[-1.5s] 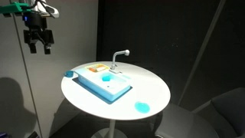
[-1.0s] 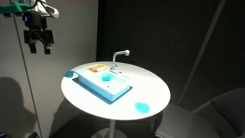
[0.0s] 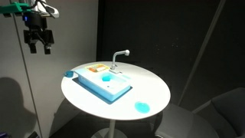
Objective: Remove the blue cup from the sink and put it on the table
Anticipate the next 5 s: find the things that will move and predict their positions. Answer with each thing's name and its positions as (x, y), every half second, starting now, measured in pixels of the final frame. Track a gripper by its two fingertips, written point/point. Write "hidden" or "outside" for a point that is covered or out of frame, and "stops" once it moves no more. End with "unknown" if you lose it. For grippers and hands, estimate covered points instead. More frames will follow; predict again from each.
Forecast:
gripper: (47, 54)/(34, 54) (56, 52)/(43, 52) (75, 47)/(62, 47) (90, 46)/(77, 45) (95, 47)/(82, 44) (98, 49)/(85, 46) (102, 56)/(89, 52) (105, 66)/(92, 62) (109, 67)/(98, 63) (111, 68)/(101, 63) (108, 69)/(101, 63)

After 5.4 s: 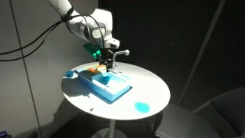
gripper: (108, 72)/(101, 65) (108, 75)/(102, 68) (113, 75)/(107, 68) (113, 77)/(108, 70) (113, 78)/(108, 71) (112, 79)/(107, 72) (112, 81)/(107, 74) (113, 82)/(107, 75) (114, 83)/(108, 77) (113, 83)/(107, 76) (110, 83)/(105, 76)

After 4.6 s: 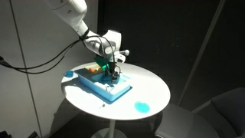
light blue cup: (106, 79) (106, 79) (107, 79) (107, 80) (107, 80) (106, 78) (104, 74) (102, 70) (99, 67) (96, 62) (95, 57)
gripper: (112, 83)/(106, 76) (110, 83)/(104, 77) (110, 84)/(104, 78) (108, 83)/(106, 80) (108, 83)/(106, 80) (107, 80)/(104, 78) (106, 76)/(103, 74) (103, 72)/(100, 70) (101, 69)/(98, 67) (97, 63)/(94, 61) (95, 59)/(92, 58)

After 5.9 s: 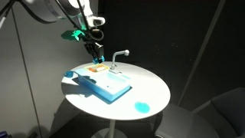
light blue cup: (99, 60) (106, 64) (101, 67) (97, 69) (91, 72) (89, 73) (90, 75) (90, 75) (82, 78) (74, 81) (78, 84)
gripper: (101, 63)/(97, 62) (109, 67)/(105, 66) (103, 69)/(100, 67) (98, 72)/(95, 69) (90, 77)/(88, 73) (90, 77)/(88, 74) (91, 79)/(88, 76) (92, 79)/(89, 76) (82, 81)/(79, 78) (75, 85)/(72, 82) (79, 88)/(76, 85)

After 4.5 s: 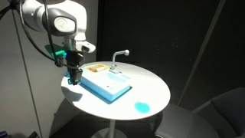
light blue cup: (74, 81) (77, 84) (86, 87) (87, 86) (89, 86) (85, 86) (83, 87) (80, 90) (79, 92) (78, 93) (78, 95)
gripper: (75, 85)/(72, 82) (78, 88)/(75, 84) (87, 90)/(84, 87) (91, 92)/(87, 90) (91, 88)/(87, 86) (86, 89)/(82, 87) (84, 90)/(80, 87) (82, 92)/(78, 89) (80, 94)/(76, 92) stops

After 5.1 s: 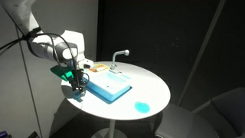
gripper: (81, 96)/(75, 91) (82, 96)/(74, 90) (82, 95)/(74, 89) (79, 88)/(70, 83) (77, 77)/(68, 73) (77, 58)/(68, 55) (74, 50)/(65, 47) (71, 47)/(62, 45) stops

